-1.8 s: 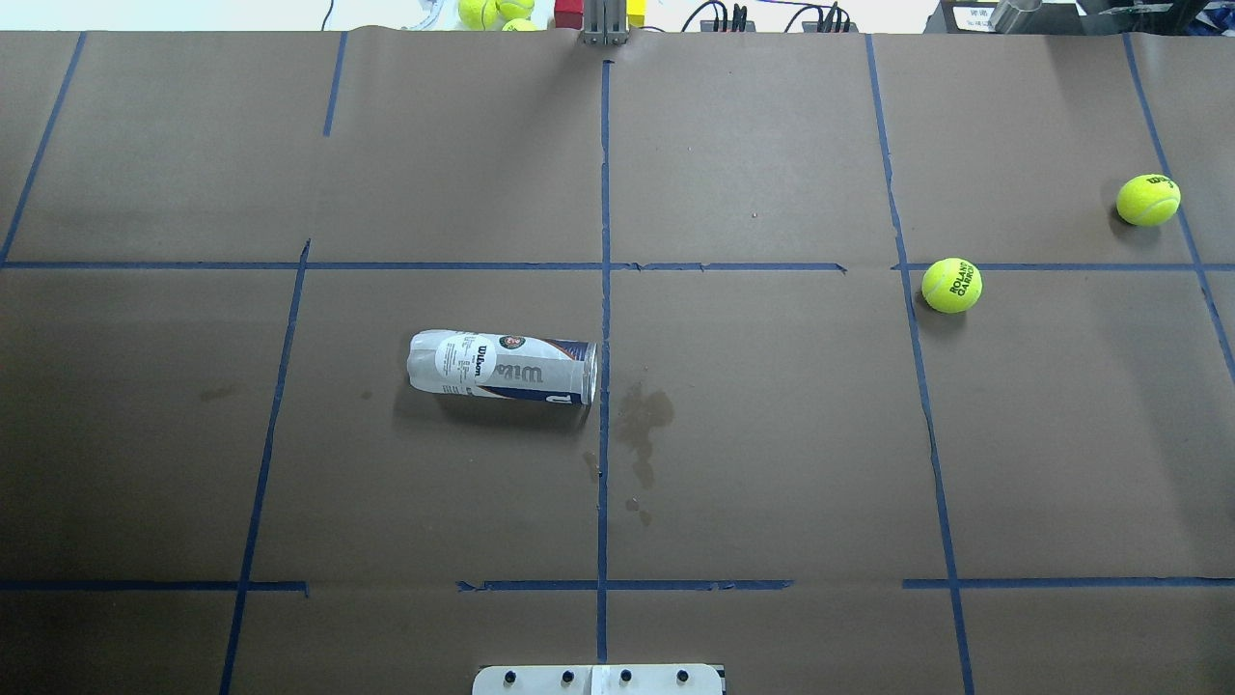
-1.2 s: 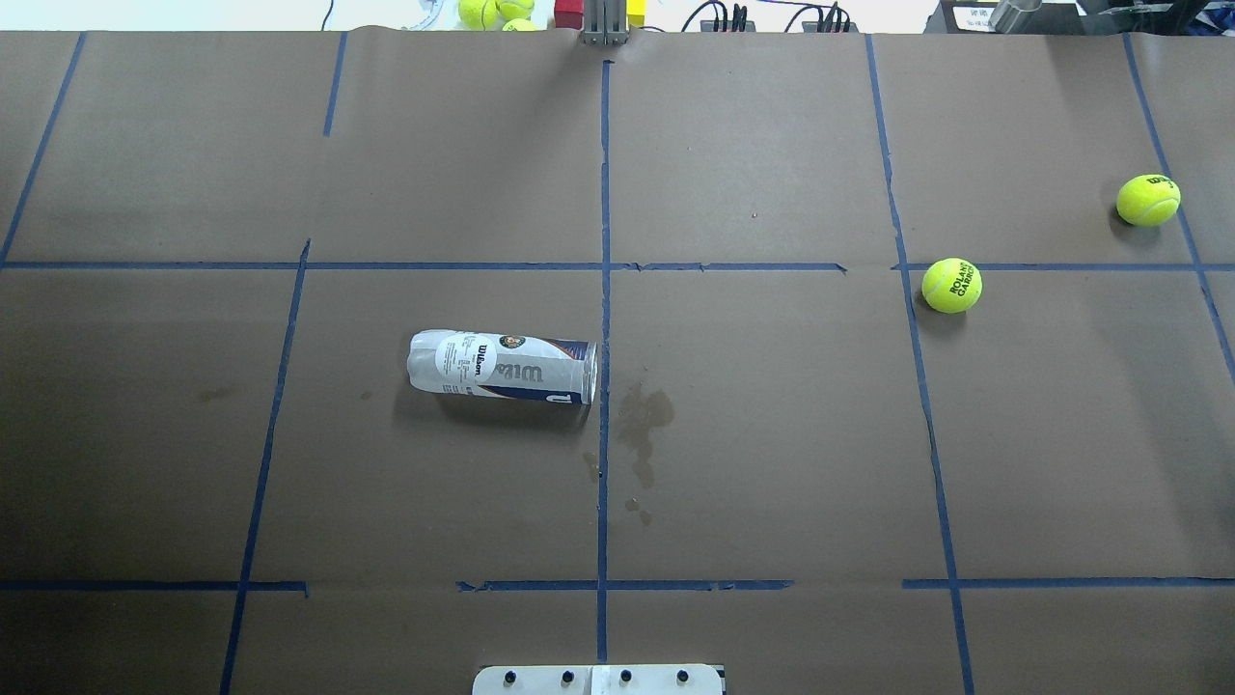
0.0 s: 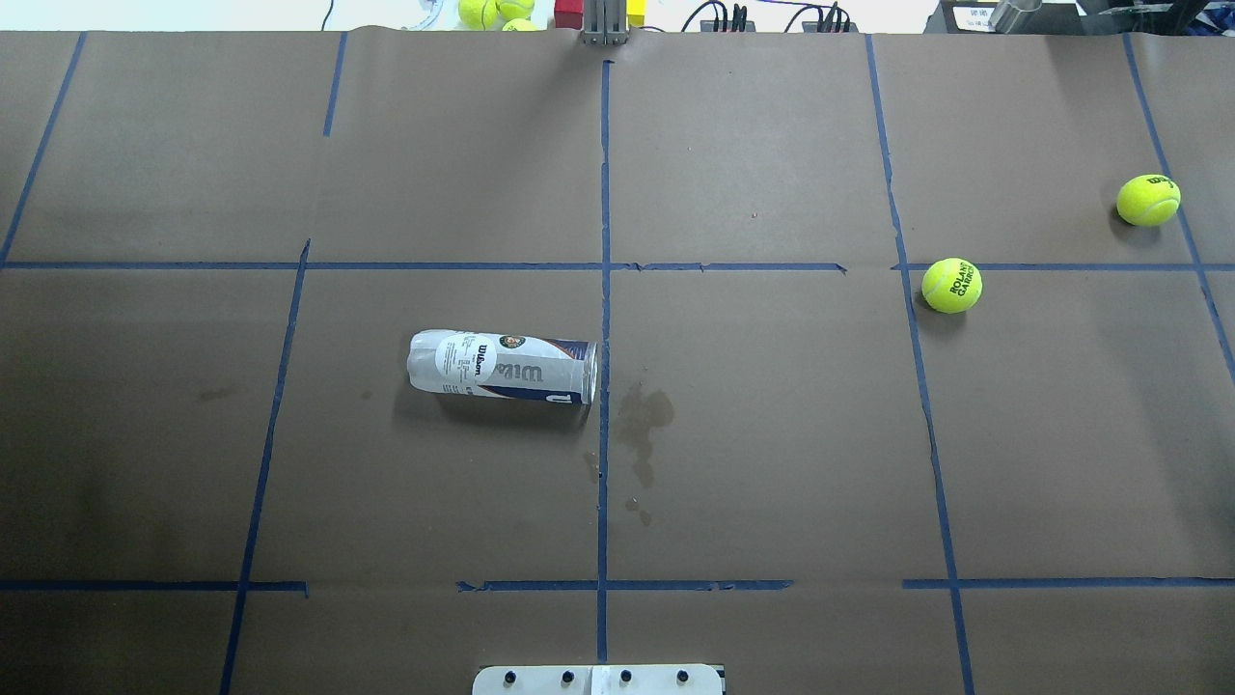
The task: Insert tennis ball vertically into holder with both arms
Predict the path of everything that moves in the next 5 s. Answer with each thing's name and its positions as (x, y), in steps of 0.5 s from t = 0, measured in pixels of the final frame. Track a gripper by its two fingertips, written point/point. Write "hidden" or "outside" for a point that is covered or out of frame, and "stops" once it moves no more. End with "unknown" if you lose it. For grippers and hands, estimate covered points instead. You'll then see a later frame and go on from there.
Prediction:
robot's left gripper: outside outside/(24, 221) (190, 184)/(222, 237) (366, 234)/(389, 295) (468, 262)/(485, 331) (528, 297)/(539, 370) (562, 295)/(563, 367) (574, 303)/(568, 375) (582, 326)/(574, 399) stops

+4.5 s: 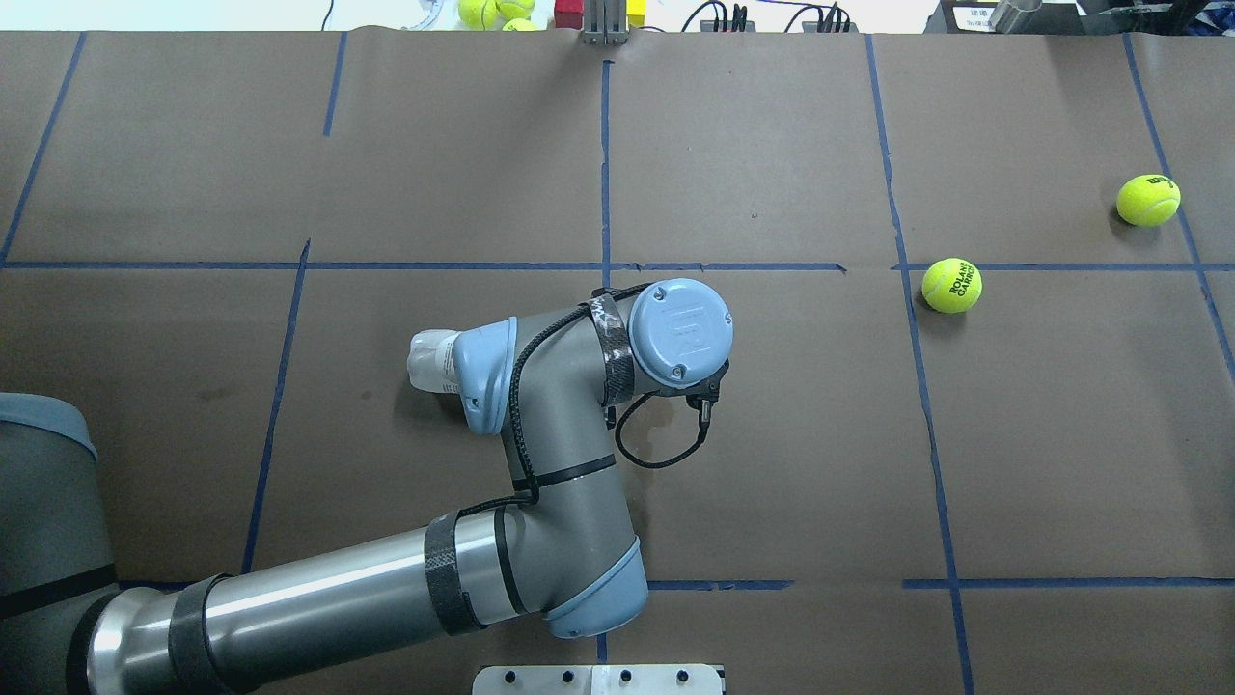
clear Wilson tennis ball can: (504, 367) (503, 366) (502, 366) (502, 365) (513, 350) (521, 340) (602, 315) (652, 311) (654, 327) (648, 331) (641, 334)
robot's left gripper: (590, 331)/(581, 403) (587, 332)/(578, 402) (581, 334)/(572, 403) (579, 336)/(569, 403) (581, 339)/(574, 390) (604, 300)/(600, 348) (650, 257)/(661, 310) (675, 251)/(702, 302) (658, 263)/(687, 313) (640, 276)/(666, 325) (635, 279)/(660, 326)
robot's right gripper: outside outside outside outside outside outside outside outside (1180, 188)/outside (1016, 166)/(1080, 178) (936, 204)/(1004, 211)

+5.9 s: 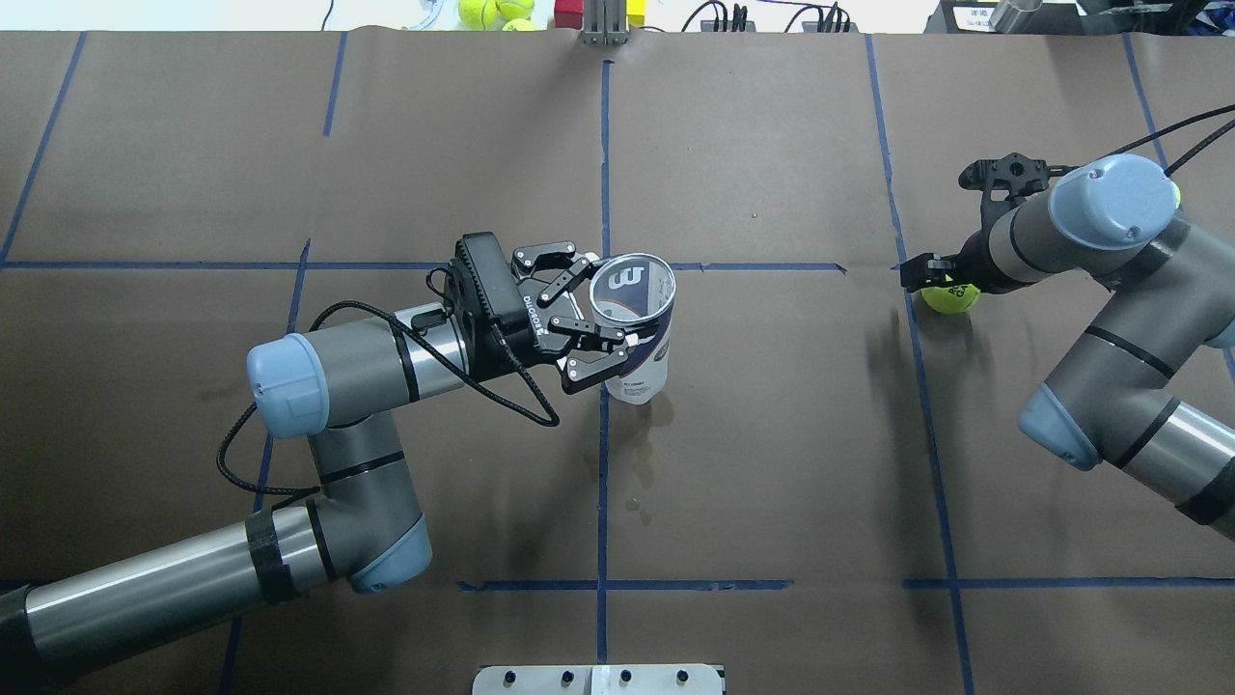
clear Wilson tennis ball can: (633, 328) (620, 334) (616, 342) stops
yellow tennis ball: (951, 286) (944, 286) (925, 242) (803, 211) (695, 256) (651, 287) (630, 295) (620, 312) (618, 340) (616, 369) (615, 369)
robot's left gripper: (632, 271)/(657, 320) (619, 280)/(642, 330) (615, 289)/(638, 339) (617, 291)/(640, 341) (619, 294)/(642, 343) (619, 296)/(642, 345) (619, 297)/(641, 347) (619, 296)/(643, 349) (614, 293)/(642, 355) (611, 291)/(641, 357) (608, 284)/(640, 355)
robot's right gripper: (911, 284)/(978, 283) (913, 284)/(971, 284) (894, 240)/(943, 243) (771, 206)/(830, 220) (653, 250)/(716, 270) (613, 278)/(676, 298) (598, 272)/(667, 293) (580, 262)/(669, 292) (626, 236)/(713, 268) (773, 194)/(857, 217) (997, 187)/(1081, 185)

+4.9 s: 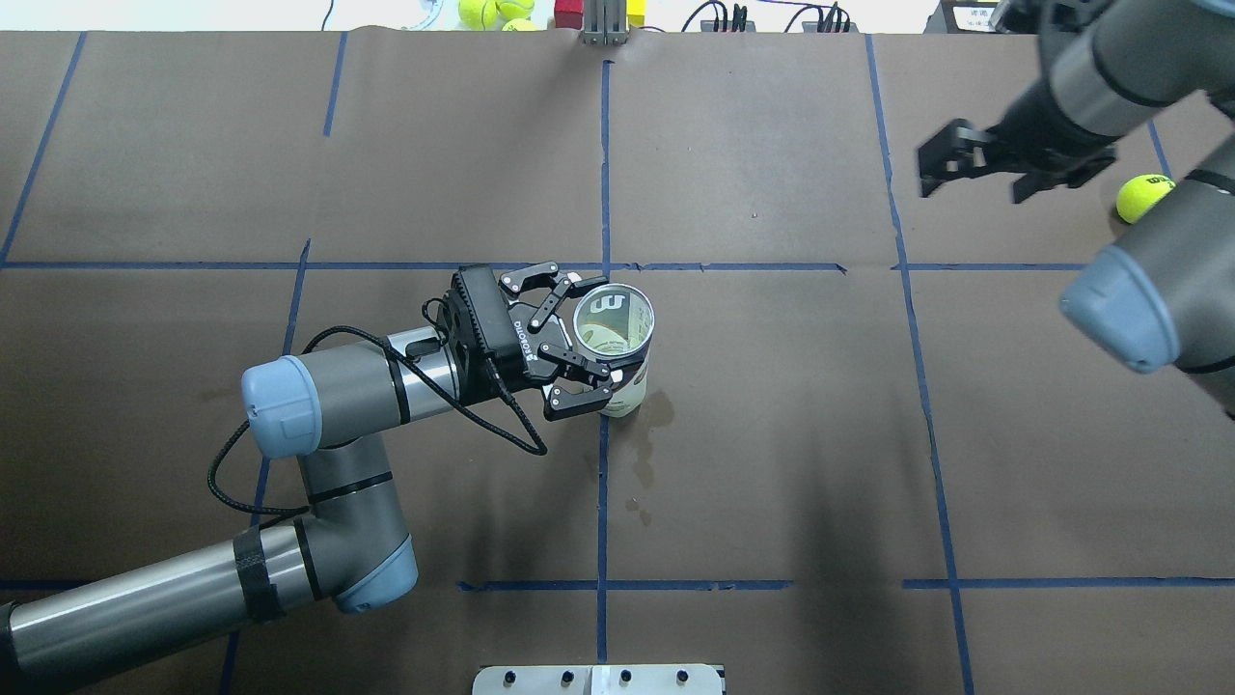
yellow tennis ball: (1148, 199) (1148, 199) (1148, 199) (1148, 199) (1148, 199) (1149, 199) (1150, 199) (1124, 160) (1066, 124) (951, 156) (812, 225)
robot's left gripper: (610, 288)/(641, 357) (596, 266)/(635, 338) (597, 268)/(637, 339) (608, 294)/(647, 366) (613, 302)/(651, 375) (614, 306)/(652, 378) (612, 308)/(651, 379) (606, 312)/(644, 383) stops
robot's right gripper: (931, 188)/(1016, 192) (1108, 180)/(1188, 169) (1161, 185)/outside (1162, 192)/(1233, 177) (1145, 191)/(1213, 174) (1126, 211)/(1189, 192) (1131, 217)/(1190, 198) (1113, 182)/(1155, 169) (1058, 133)/(1099, 125) (925, 175)/(974, 179) (744, 276)/(799, 290)

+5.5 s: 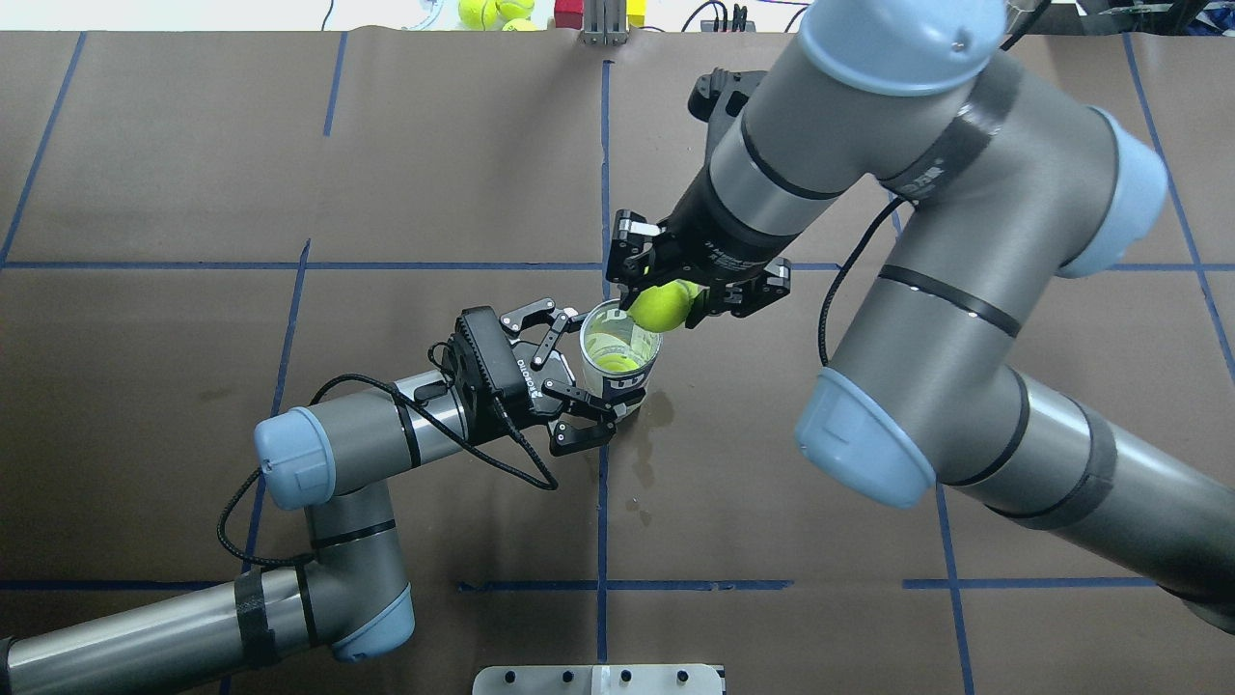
yellow tennis ball: (664, 297) (647, 318) (631, 339) (619, 355) stops
robot's left gripper: (605, 320)/(642, 391) (606, 320)/(643, 391) (605, 320)/(642, 391) (605, 318)/(642, 389) (583, 312)/(620, 382) (506, 302)/(544, 372) (436, 229)/(481, 288) (344, 155)/(400, 206) (183, 88)/(251, 132) outside outside
robot's right gripper: (631, 302)/(688, 318) (603, 311)/(661, 325) (584, 315)/(650, 331) (568, 309)/(658, 330) (598, 260)/(689, 286) (720, 171)/(807, 199) (921, 147)/(1006, 158) (1086, 128)/(1175, 125) (1189, 108)/outside outside outside

